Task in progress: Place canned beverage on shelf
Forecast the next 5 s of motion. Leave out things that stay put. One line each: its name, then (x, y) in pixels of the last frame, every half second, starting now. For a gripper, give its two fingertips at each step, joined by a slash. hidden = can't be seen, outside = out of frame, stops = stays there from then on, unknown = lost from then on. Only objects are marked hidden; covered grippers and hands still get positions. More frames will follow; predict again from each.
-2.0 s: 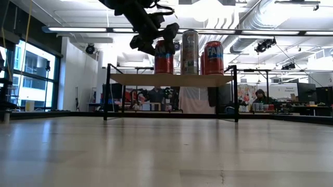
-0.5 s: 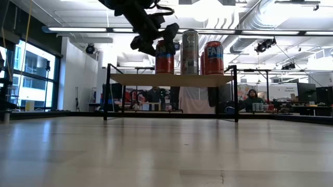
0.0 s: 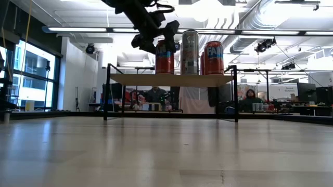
robot's left gripper: (160, 54)/(174, 52) (159, 52)/(174, 49) (155, 37)/(169, 32) (151, 16)/(163, 7) (155, 1)/outside outside outside outside (157, 2)/outside stops

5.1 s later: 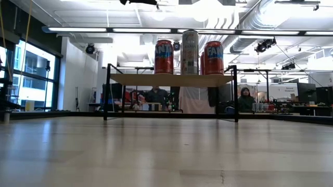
slim white Celsius can: hidden hidden hidden hidden (237, 39) (199, 62) (177, 83) (170, 87) (164, 87) (160, 88) (155, 90)
robot's left gripper: (157, 3)/outside (157, 3)/outside (156, 4)/outside (148, 17)/(157, 6) (140, 22)/(149, 9) (99, 23)/(105, 8) (76, 27)/(79, 16) (66, 35)/(72, 26) (77, 29)/(83, 19) (78, 29)/(84, 18) (100, 20)/(101, 7)
robot's right gripper: outside outside outside outside/(316, 27) (241, 13)/(237, 31) (201, 37)/(195, 44) (180, 66)/(176, 69) (172, 65)/(170, 71) (166, 64)/(165, 70) (166, 62)/(165, 70) (180, 40)/(183, 48)

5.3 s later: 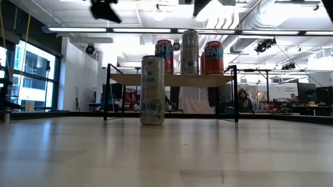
slim white Celsius can: (153, 90) (153, 90) (153, 90) (153, 90) (153, 90) (153, 91) (145, 60) (135, 20) (132, 33) (135, 51) (139, 57)
robot's left gripper: (122, 23)/(119, 7) (157, 24)/(154, 8) (163, 50)/(156, 36) (161, 60)/(155, 49) (161, 71)/(154, 64) (163, 75)/(157, 71) (158, 69)/(154, 65) (138, 14)/(136, 6) (131, 22)/(133, 18) (137, 46)/(138, 44) (141, 51)/(142, 48)
robot's right gripper: (188, 6)/(194, 18) outside outside outside outside outside outside outside outside outside outside

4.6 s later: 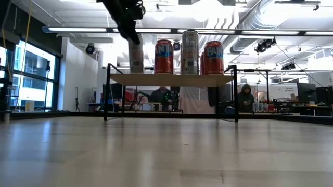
robot's left gripper: (138, 46)/(139, 44) (141, 52)/(142, 49) (140, 52)/(141, 49) (139, 52)/(140, 49) (140, 52)/(141, 49) (140, 52)/(142, 48) (139, 53)/(141, 50) (139, 53)/(141, 50) (135, 54)/(138, 52) (137, 52)/(139, 49) (141, 50)/(144, 46)

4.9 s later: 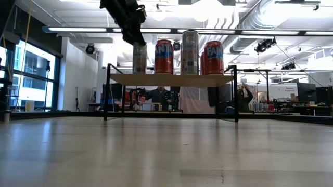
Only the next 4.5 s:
robot's left gripper: (141, 50)/(144, 46) (141, 50)/(144, 46) (141, 46)/(144, 42) (143, 27)/(146, 21) outside outside outside outside outside outside

